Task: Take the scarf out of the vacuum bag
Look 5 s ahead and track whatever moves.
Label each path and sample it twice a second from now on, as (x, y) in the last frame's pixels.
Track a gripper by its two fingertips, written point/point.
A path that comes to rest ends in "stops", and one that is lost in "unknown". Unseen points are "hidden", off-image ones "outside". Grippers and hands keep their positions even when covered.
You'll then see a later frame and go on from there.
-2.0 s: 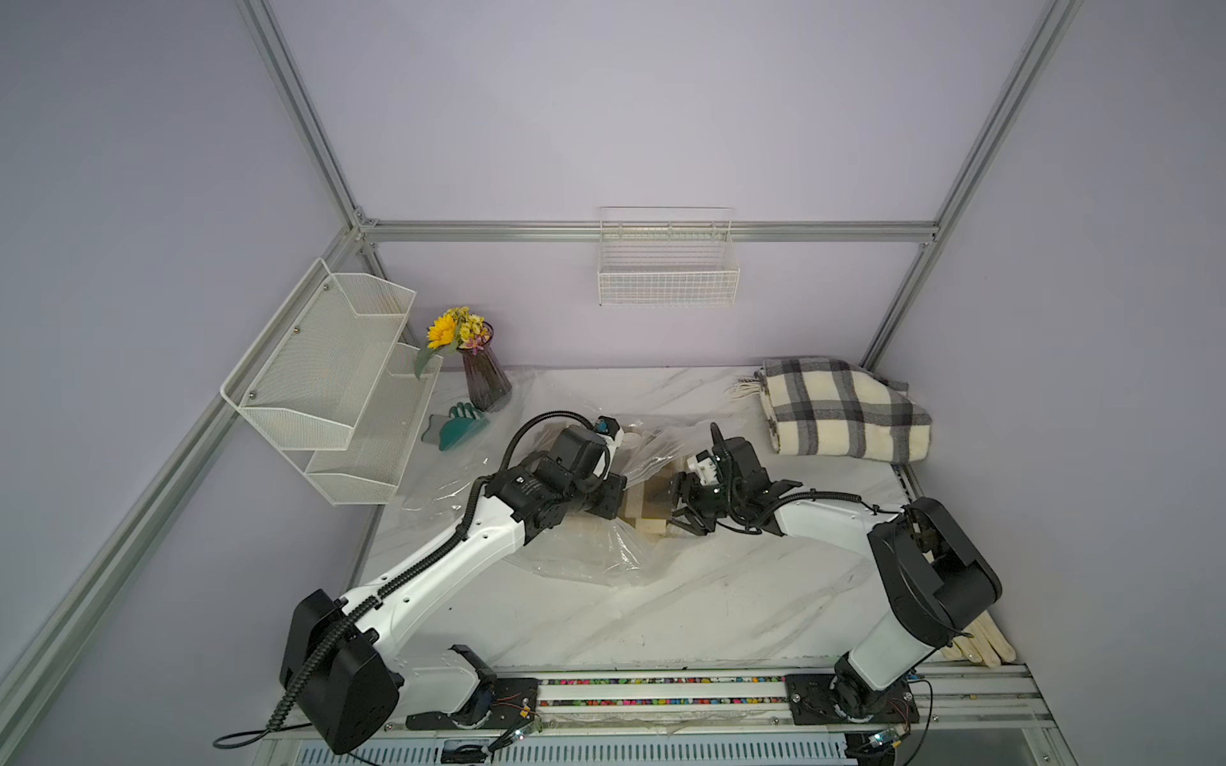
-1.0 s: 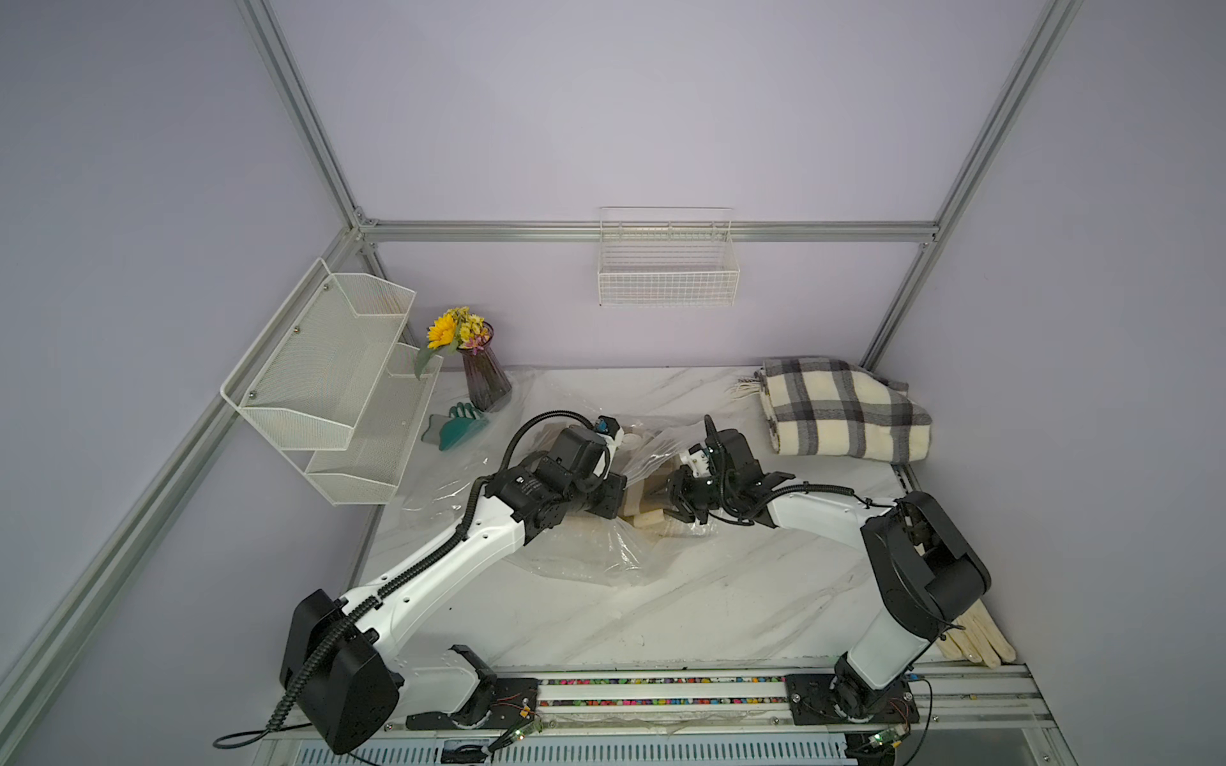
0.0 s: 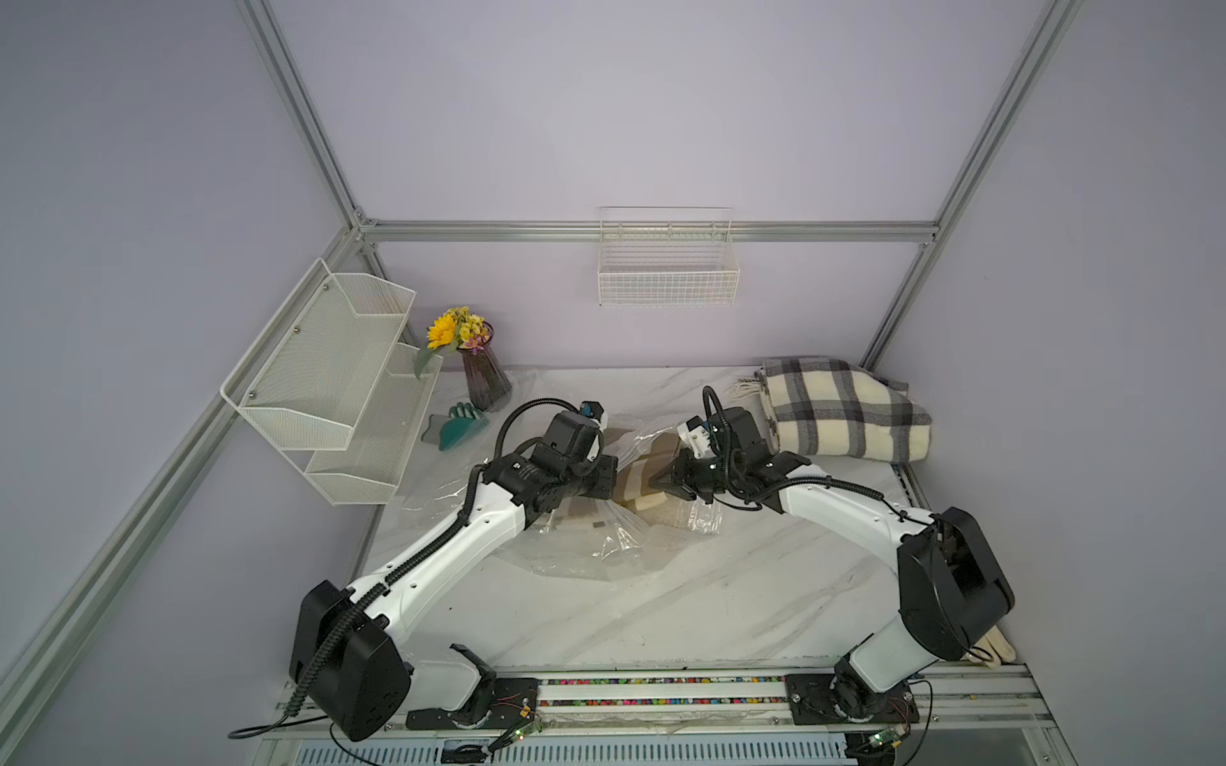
robot's right gripper: (650, 482)/(652, 483) (656, 480)/(664, 484) (658, 483)/(678, 493) (670, 489)/(692, 505) (661, 486)/(680, 502) (658, 485)/(672, 499) (657, 468)/(666, 477) (661, 478)/(672, 487) stops

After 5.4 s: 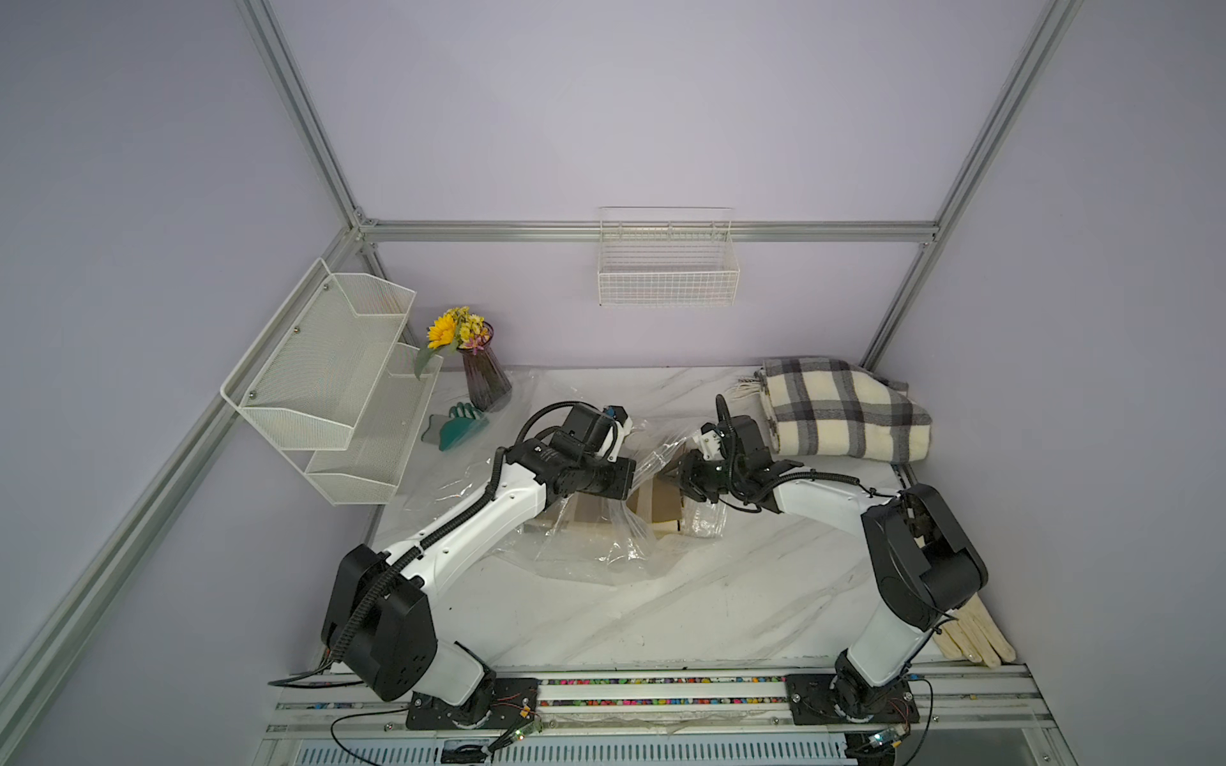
clear plastic vacuum bag: (577, 496) (578, 494) (580, 493) (582, 492) (582, 491) (582, 490) (584, 489) (586, 488) (589, 487) (595, 474) (602, 451)
brown plaid scarf: (615, 488) (616, 488) (618, 487) (620, 486) (621, 488) (619, 491) (621, 493) (636, 491) (658, 486) (678, 472) (683, 439)
black, grey and white checkered scarf: hidden hidden (611, 492) (613, 492) (613, 492) (613, 495) (613, 497) (613, 499) (613, 500) (615, 491) (616, 465)
beige scarf: hidden hidden hidden hidden hidden hidden hidden hidden (623, 504) (624, 496) (628, 470)
robot's left gripper: (631, 481)/(631, 481) (634, 476)/(635, 476) (635, 473)/(635, 473) (635, 471)/(635, 471) (635, 471)/(635, 471) (634, 471)/(635, 472) (634, 472)/(635, 472) (628, 465)/(628, 465) (625, 467)/(625, 467) (619, 443)/(619, 443) (610, 394)/(611, 394)
robot's right gripper: (657, 476)/(667, 484) (661, 480)/(662, 481) (659, 462)/(661, 462) (662, 462)/(663, 463) (658, 463)/(663, 465) (650, 470)/(659, 471) (658, 477)/(659, 477) (678, 458)/(680, 458) (709, 447)/(711, 447) (722, 424)/(723, 424) (713, 377)/(715, 378)

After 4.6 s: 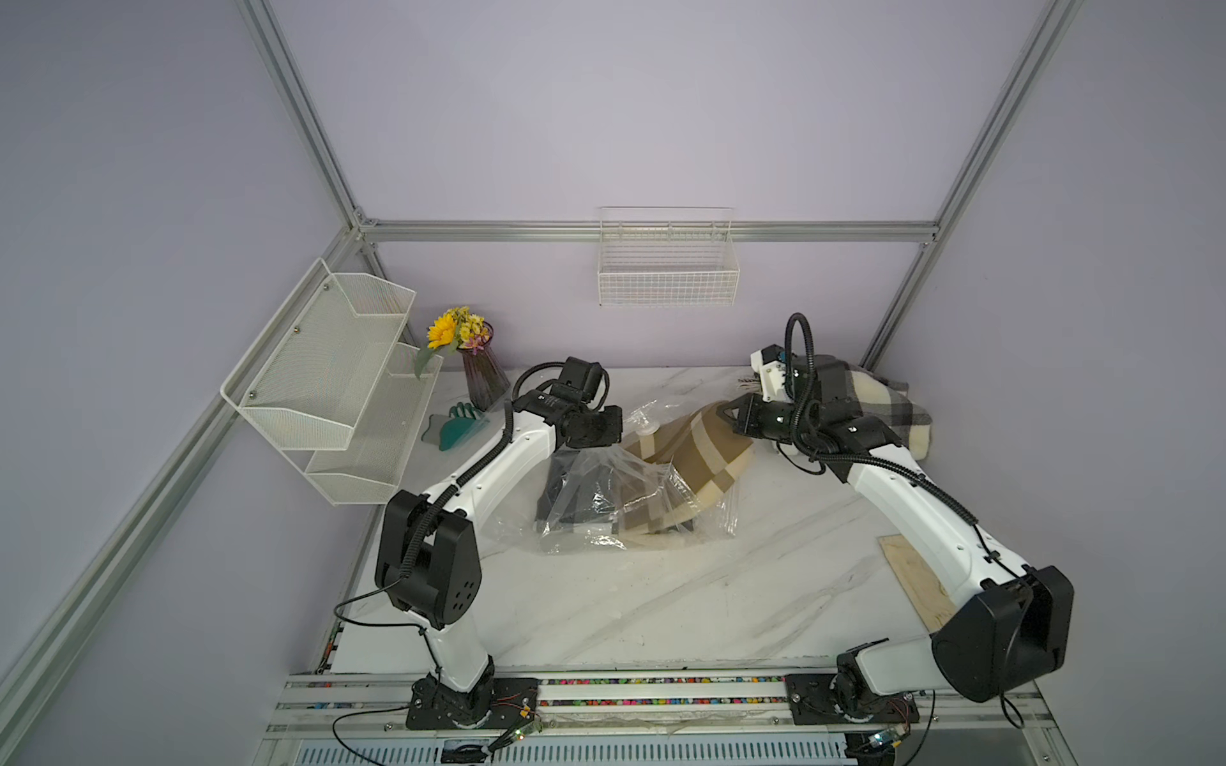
clear plastic vacuum bag: (596, 471) (603, 446) stops
brown plaid scarf: (682, 469) (684, 431) (713, 426) (741, 425) (766, 428) (787, 430) (799, 412) (821, 402) (836, 400) (842, 405) (844, 406)
black, grey and white checkered scarf: (615, 488) (617, 460) stops
beige scarf: (625, 494) (628, 463) stops
robot's left gripper: (615, 433)/(616, 433) (610, 388)/(610, 388) (611, 391)/(611, 391) (611, 392)/(611, 392) (609, 392)/(609, 392) (605, 392)/(606, 392) (604, 396)/(604, 396) (603, 396)/(604, 396) (603, 396)/(604, 396) (603, 396)/(604, 396) (615, 403)/(616, 403)
robot's right gripper: (719, 410)/(720, 411) (715, 370)/(716, 370) (759, 375)/(760, 376) (804, 391)/(806, 392) (833, 384)/(835, 385) (850, 383)/(851, 385) (849, 351)/(849, 353) (878, 356)/(876, 358) (917, 357)/(914, 359) (931, 344)/(897, 371) (911, 349)/(891, 383)

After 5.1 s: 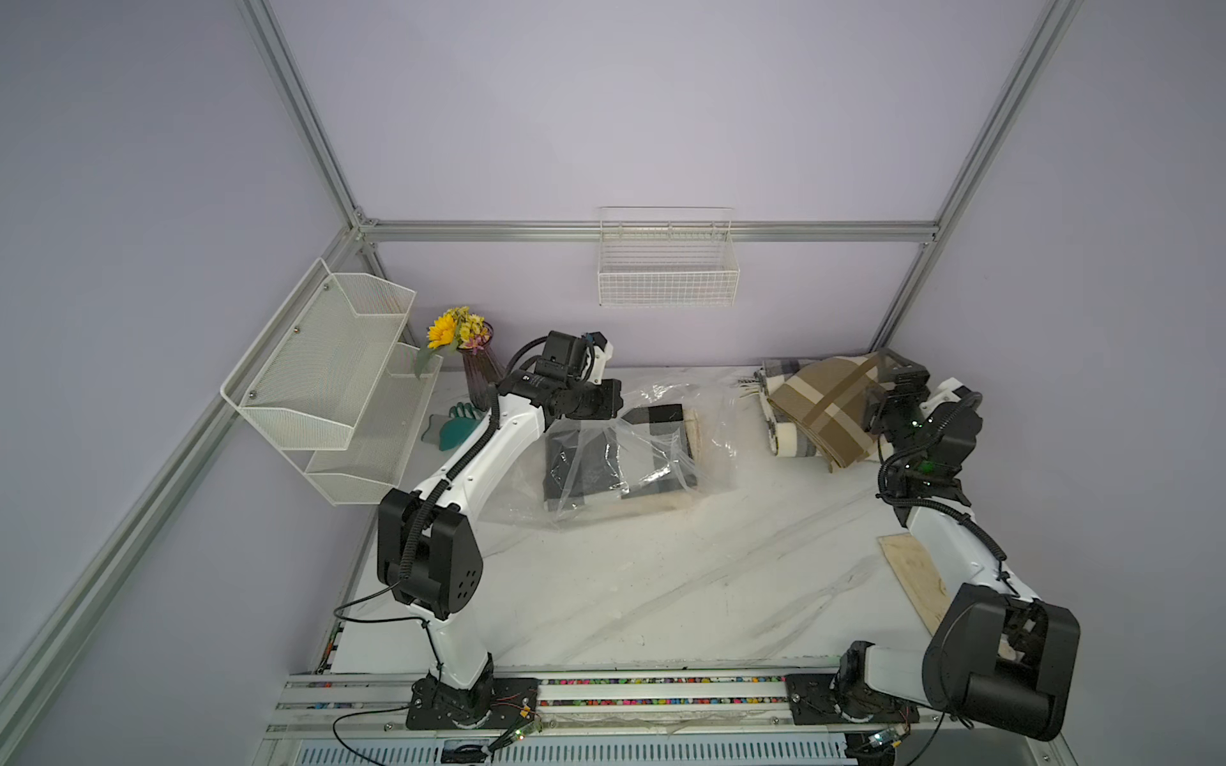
robot's left gripper: (622, 403)/(622, 403) (639, 417)/(640, 418) (645, 434)/(646, 434) (654, 468)/(654, 468) (661, 472)/(661, 473) (660, 472)/(660, 472) (657, 470)/(658, 470) (655, 469)/(655, 469) (640, 443)/(640, 443) (632, 431)/(632, 431) (638, 414)/(638, 414)
robot's right gripper: (881, 351)/(867, 386) (725, 409)/(738, 437) (683, 458)/(699, 480) (682, 472)/(698, 495) (674, 471)/(685, 495) (672, 478)/(679, 496) (669, 463)/(676, 480) (672, 476)/(674, 482) (674, 463)/(675, 466) (675, 445)/(677, 447) (675, 433)/(677, 436)

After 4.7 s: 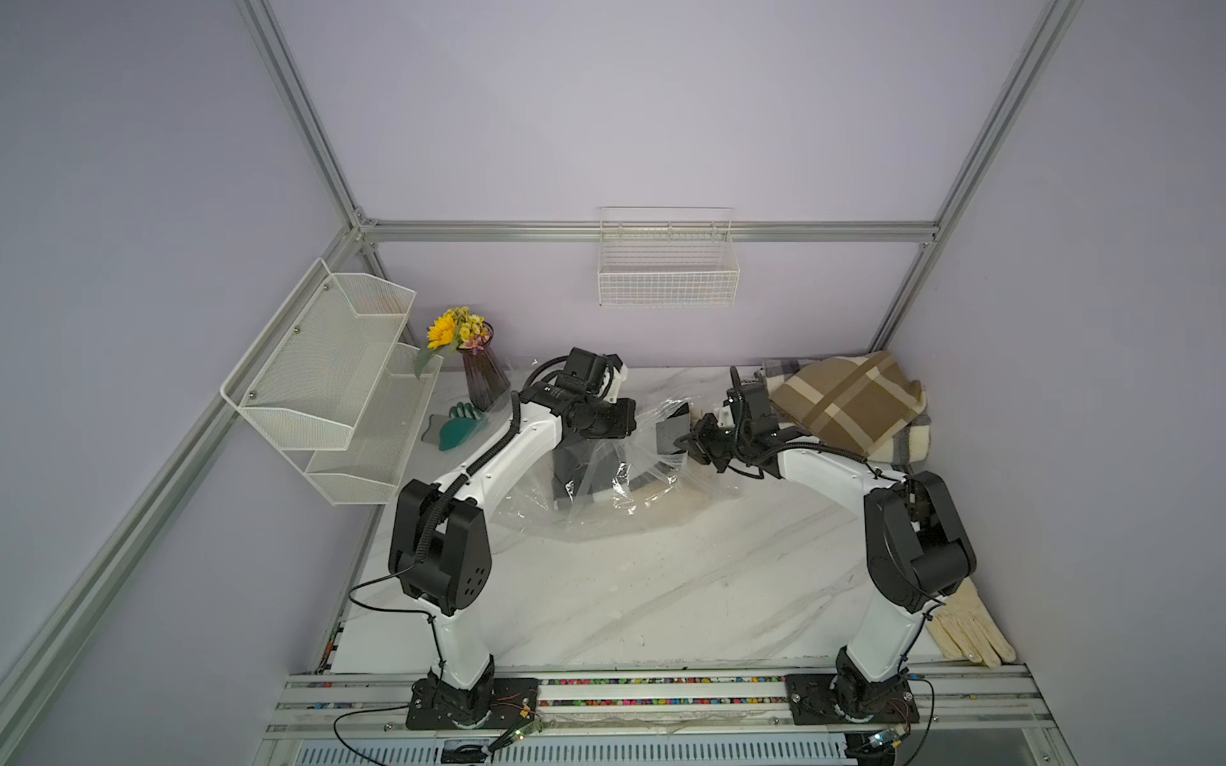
black, grey and white checkered scarf: (623, 454) (624, 445) (625, 438) (627, 436) (634, 435) (643, 438) (659, 444) (670, 439) (701, 431) (724, 429) (727, 406)
beige scarf: (640, 469) (644, 462) (648, 456) (651, 456) (655, 456) (657, 456) (659, 456) (657, 456) (655, 454) (655, 452) (657, 443)
robot's left gripper: (635, 426)/(636, 426) (635, 413)/(636, 413) (614, 393)/(615, 393) (610, 398)/(611, 398) (609, 401)/(609, 401) (608, 402)/(608, 402) (607, 401)/(608, 401) (605, 398)/(606, 398) (600, 396)/(601, 396) (598, 397)/(598, 397) (591, 403)/(591, 403)
robot's right gripper: (676, 443)/(678, 445) (670, 421)/(672, 424) (664, 410)/(665, 412) (665, 408)/(667, 410) (683, 402)/(685, 405) (699, 411)/(700, 414) (718, 398)/(719, 401) (732, 389)/(734, 391) (765, 398)/(767, 401) (792, 408)/(794, 411) (798, 374)/(799, 377)

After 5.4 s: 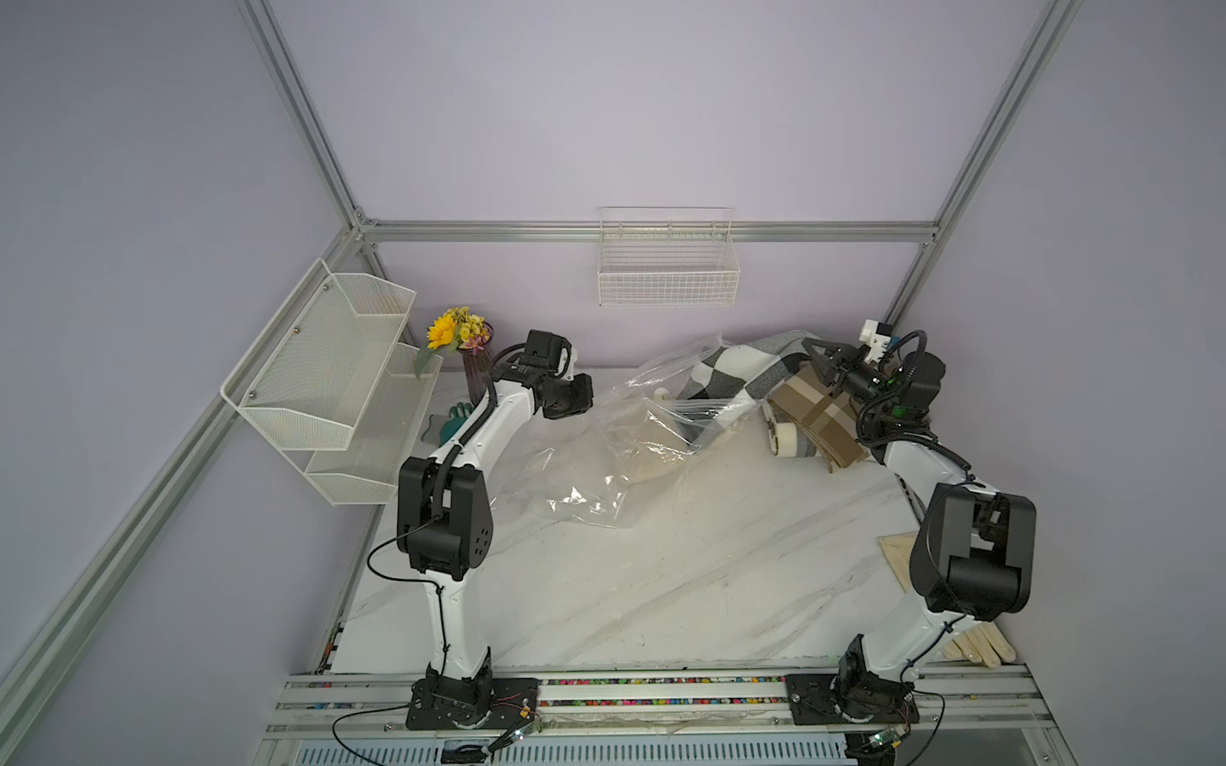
clear plastic vacuum bag: (613, 439) (619, 439) (635, 443) (640, 450) (639, 450) (636, 450) stops
black, grey and white checkered scarf: (736, 389) (734, 394) (712, 416) (711, 421) (713, 419) (728, 413) (769, 412) (794, 412) (810, 410) (828, 404) (830, 406)
robot's left gripper: (591, 403)/(591, 403) (603, 394)/(603, 394) (618, 388)/(638, 384) (592, 412)/(627, 399) (584, 446)/(616, 427) (575, 447)/(603, 423) (568, 443)/(592, 417) (559, 442)/(582, 415) stops
robot's right gripper: (807, 341)/(806, 343) (788, 343)/(788, 345) (738, 358)/(739, 360) (739, 360)/(739, 362) (739, 356)/(739, 358) (758, 349)/(758, 351) (812, 340)/(813, 342) (842, 361)/(842, 364) (869, 344)/(868, 346) (902, 343)/(899, 345) (909, 344)/(907, 345)

